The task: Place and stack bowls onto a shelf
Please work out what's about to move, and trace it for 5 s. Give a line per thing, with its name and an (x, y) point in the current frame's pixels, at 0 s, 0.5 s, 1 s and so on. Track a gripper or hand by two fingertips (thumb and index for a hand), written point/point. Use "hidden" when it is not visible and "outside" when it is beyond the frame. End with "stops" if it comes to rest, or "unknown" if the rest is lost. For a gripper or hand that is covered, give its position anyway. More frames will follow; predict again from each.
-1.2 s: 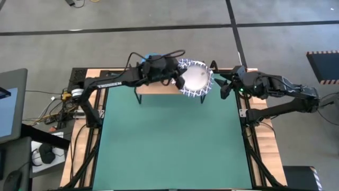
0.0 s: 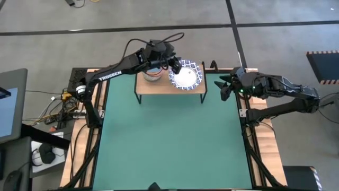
robot's left gripper: (176, 53)/(181, 57) (179, 53)/(183, 57) (156, 61)/(161, 66) (146, 75)/(151, 80) (137, 84)/(142, 88) (152, 95)/(153, 97) (147, 99)/(147, 99) (141, 105)/(141, 105) (135, 102)/(135, 102) (129, 102)/(129, 102) (132, 105)/(132, 105)
robot's right gripper: (214, 82)/(219, 77) (213, 86)/(217, 81) (200, 97)/(203, 91) (191, 98)/(194, 92) (190, 98)/(193, 93) (198, 112)/(198, 111) (206, 111)/(206, 110) (208, 113)/(208, 113) (205, 113)/(205, 113) (214, 113)/(214, 113) (214, 114)/(214, 114)

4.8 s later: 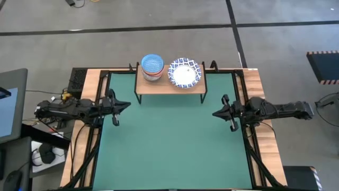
human hand: outside outside outside outside outside outside outside outside outside (1, 183)/(7, 185) (7, 173)/(17, 176)
robot's left gripper: (131, 104)/(131, 104) (131, 105)/(131, 105) (133, 108)/(133, 108) (134, 113)/(134, 113) stops

